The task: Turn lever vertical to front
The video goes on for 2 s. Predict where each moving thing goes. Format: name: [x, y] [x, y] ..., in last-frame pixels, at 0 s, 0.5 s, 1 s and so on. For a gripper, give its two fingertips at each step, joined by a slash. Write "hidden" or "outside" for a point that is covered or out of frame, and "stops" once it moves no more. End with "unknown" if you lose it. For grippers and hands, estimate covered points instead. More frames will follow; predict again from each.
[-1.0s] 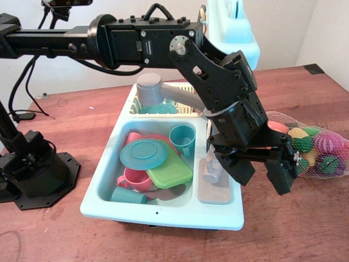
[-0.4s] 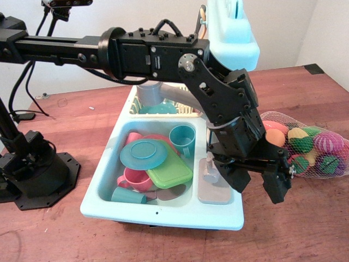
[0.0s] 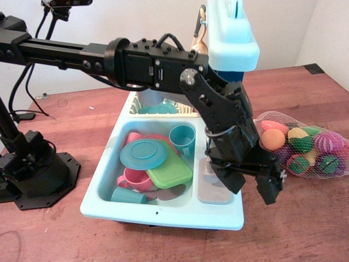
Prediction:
black robot gripper: [236, 193]/[270, 204] [220, 187]/[251, 196] [212, 187]/[240, 195] [206, 185]/[232, 190] [200, 182]/[224, 186]

